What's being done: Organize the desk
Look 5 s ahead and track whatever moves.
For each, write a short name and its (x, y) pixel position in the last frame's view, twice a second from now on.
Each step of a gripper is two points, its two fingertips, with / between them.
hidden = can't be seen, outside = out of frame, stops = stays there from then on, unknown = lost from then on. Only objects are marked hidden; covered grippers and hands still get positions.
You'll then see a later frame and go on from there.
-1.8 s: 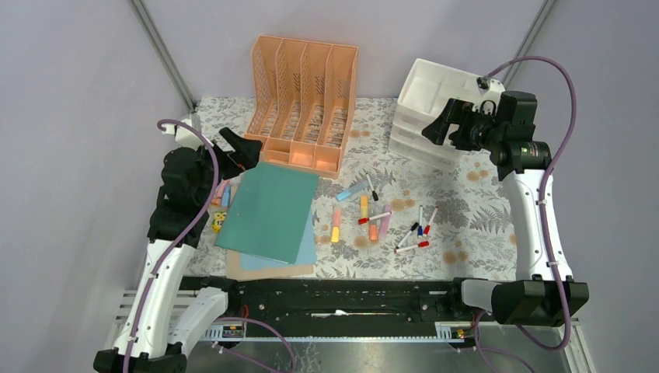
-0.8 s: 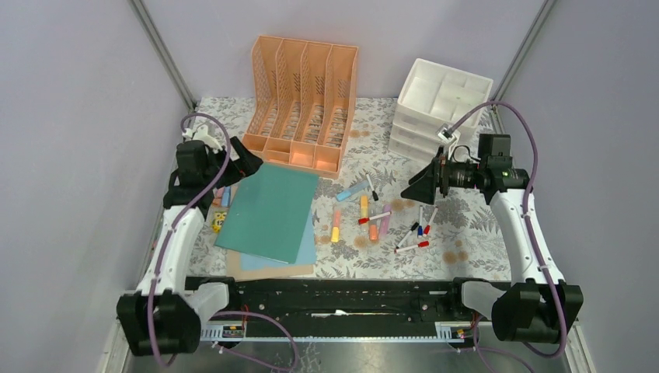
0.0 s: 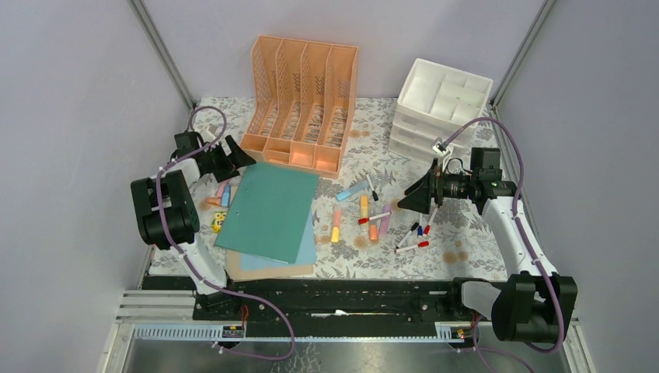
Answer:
green folder: (268, 211) (270, 213) (273, 214) (275, 214) (278, 215) (278, 215) (278, 199) (295, 188) (303, 180) (306, 177) (309, 177)
robot's left gripper: (239, 172)/(254, 161) (247, 173)/(257, 165) (252, 174)/(260, 168) (257, 174)/(266, 168) (263, 172)/(266, 170) (257, 162)/(261, 161) (252, 150)/(256, 150) (271, 130)/(275, 132) (289, 126)/(293, 129) (296, 125)/(299, 128) (297, 127)/(301, 130)
robot's right gripper: (398, 203)/(404, 192) (397, 202)/(404, 192) (397, 202)/(404, 192) (397, 202)/(404, 192) (397, 202)/(404, 192) (397, 203)/(404, 192) (385, 203)/(388, 189) (367, 164)/(371, 144) (333, 151)/(333, 125) (326, 156)/(326, 136) (327, 148)/(327, 148)

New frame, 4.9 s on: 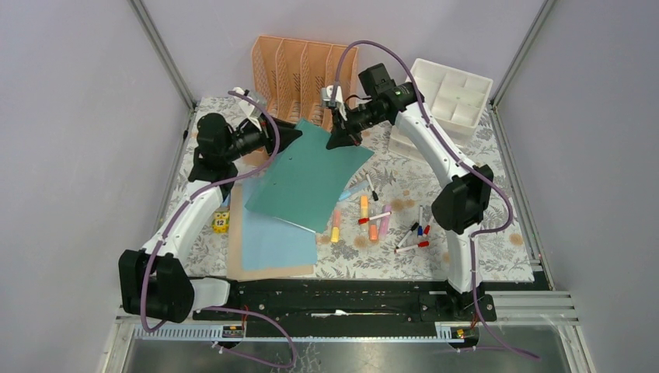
green folder: (308, 177) (319, 175) (327, 176) (331, 181) (331, 186) (310, 182) (274, 128) (231, 86) (234, 76) (250, 73) (251, 65)
robot's left gripper: (297, 126)/(301, 130) (270, 114)/(290, 133) (297, 110)/(308, 138) (319, 147)/(326, 170) (326, 164)/(326, 166) (304, 159)/(305, 161) (259, 115)/(261, 116) (212, 72)/(214, 72) (223, 63)/(224, 63) (232, 61)/(234, 61) (232, 57)/(233, 57)
robot's right gripper: (326, 147)/(326, 147) (335, 148)/(335, 148) (347, 159)/(347, 159) (349, 162)/(349, 162) (350, 165)/(350, 165) (384, 151)/(387, 124) (403, 169)/(409, 153) (400, 176)/(405, 160) stops

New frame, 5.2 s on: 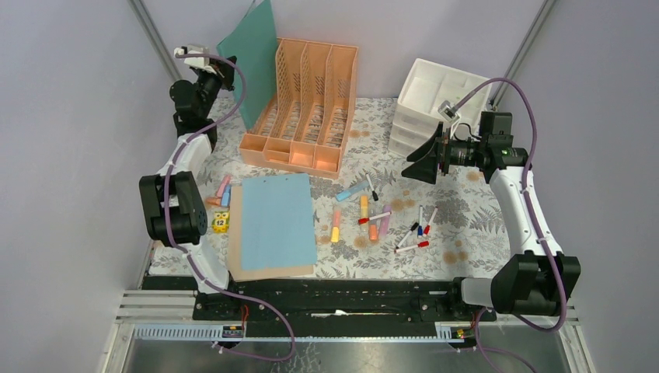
green folder: (252, 62) (253, 64) (255, 66) (256, 68) (257, 70) (257, 71) (258, 70) (259, 68) (250, 60) (230, 37) (240, 47)
robot's left gripper: (233, 56)/(234, 56) (236, 61)/(237, 61) (237, 69)/(237, 69) (240, 66)/(240, 67) (242, 74)/(243, 75) (242, 79)/(245, 80) (241, 76)/(247, 79) (245, 75)/(252, 78) (237, 68)/(237, 68) (211, 30)/(211, 30) (221, 43)/(221, 43)

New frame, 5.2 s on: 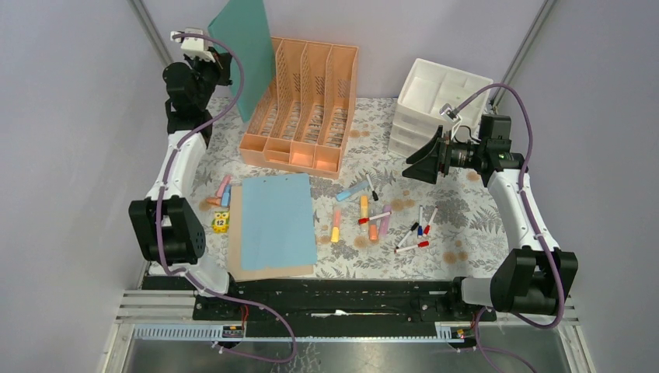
green folder: (245, 53) (254, 57) (253, 61) (237, 49) (214, 29) (211, 35) (212, 43) (217, 54) (210, 64) (202, 45) (207, 43)
robot's left gripper: (228, 53)/(228, 53) (239, 64)/(239, 64) (240, 75)/(240, 75) (224, 62)/(225, 62) (172, 5)/(172, 5) (171, 27)/(171, 27) (183, 39)/(183, 39) (186, 52)/(186, 51) (182, 70)/(182, 70) (169, 44)/(169, 44) (189, 34)/(189, 34)

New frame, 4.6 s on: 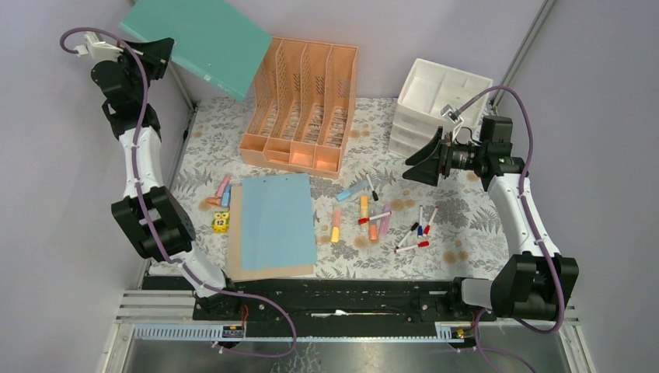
green folder: (200, 39) (209, 44) (212, 46) (212, 45) (234, 53) (247, 68) (251, 64) (254, 74) (257, 82) stops
robot's left gripper: (170, 39)/(170, 39) (191, 40)/(191, 40) (177, 42)/(177, 41) (182, 43)/(183, 43) (217, 48)/(217, 48) (231, 75)/(231, 75) (231, 68)/(231, 68) (240, 88)/(241, 88) (212, 84)/(236, 83) (209, 139)/(229, 124) (235, 213)/(252, 193)
robot's right gripper: (403, 174)/(406, 161) (403, 175)/(405, 162) (403, 175)/(405, 162) (403, 175)/(405, 162) (403, 176)/(405, 163) (403, 176)/(405, 164) (403, 176)/(405, 164) (402, 175)/(404, 164) (402, 175)/(404, 165) (402, 180)/(404, 168) (373, 197)/(377, 184)

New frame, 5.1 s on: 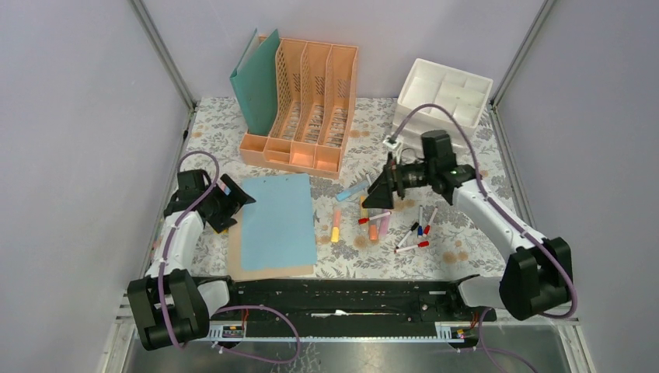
light blue clipboard: (278, 222) (278, 222) (280, 222) (284, 222) (286, 223) (286, 220) (292, 214) (299, 208) (305, 202) (303, 206) (302, 208)
robot's left gripper: (236, 220)/(253, 200) (237, 233)/(253, 217) (242, 234)/(257, 220) (248, 234)/(260, 222) (252, 234)/(261, 224) (253, 233)/(263, 224) (267, 233)/(276, 223) (269, 229)/(279, 217) (260, 203)/(273, 188) (267, 222)/(280, 206) (270, 234)/(280, 219)
robot's right gripper: (362, 204)/(367, 192) (321, 226)/(336, 217) (305, 222)/(322, 219) (301, 218)/(320, 217) (306, 215)/(321, 218) (306, 209)/(318, 213) (296, 200)/(304, 205) (305, 204)/(310, 205) (313, 190)/(317, 190) (317, 199)/(321, 200) (318, 204)/(323, 205)

